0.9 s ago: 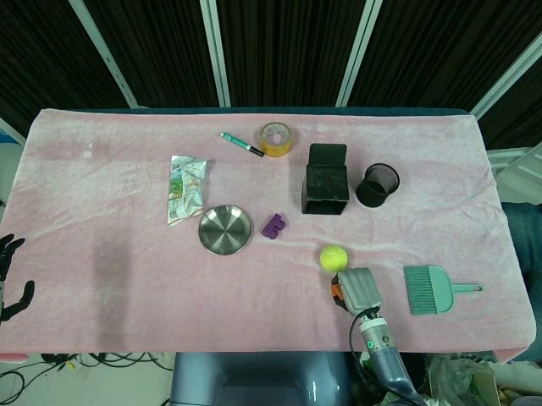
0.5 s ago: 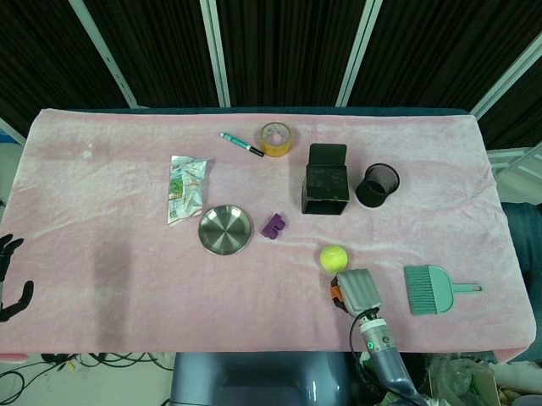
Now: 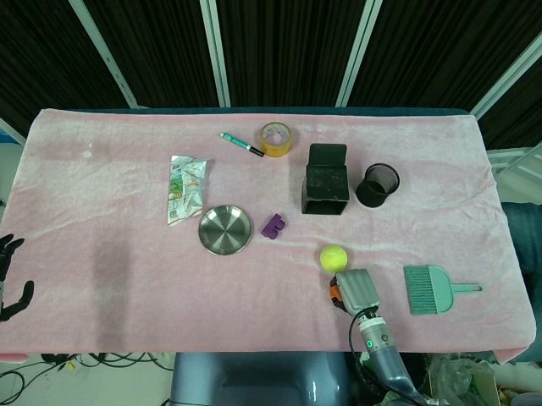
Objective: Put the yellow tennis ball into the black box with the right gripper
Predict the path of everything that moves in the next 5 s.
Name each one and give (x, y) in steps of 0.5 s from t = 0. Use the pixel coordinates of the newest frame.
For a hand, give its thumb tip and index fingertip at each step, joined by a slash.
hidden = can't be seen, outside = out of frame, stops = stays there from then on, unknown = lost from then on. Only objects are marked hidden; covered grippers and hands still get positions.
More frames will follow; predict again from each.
yellow tennis ball: (334, 258) (334, 258) (328, 246) (329, 230) (330, 213) (328, 203) hidden hidden (330, 199) stops
right robot hand: (333, 288)/(341, 299) (331, 285)/(340, 296) (319, 269)/(328, 279) (316, 253)/(324, 263) (315, 235)/(324, 244) (314, 223)/(323, 233) (314, 216)/(322, 224) (314, 216)/(322, 224) (322, 227)/(330, 235) (358, 255)/(366, 248) (416, 282)/(423, 225)

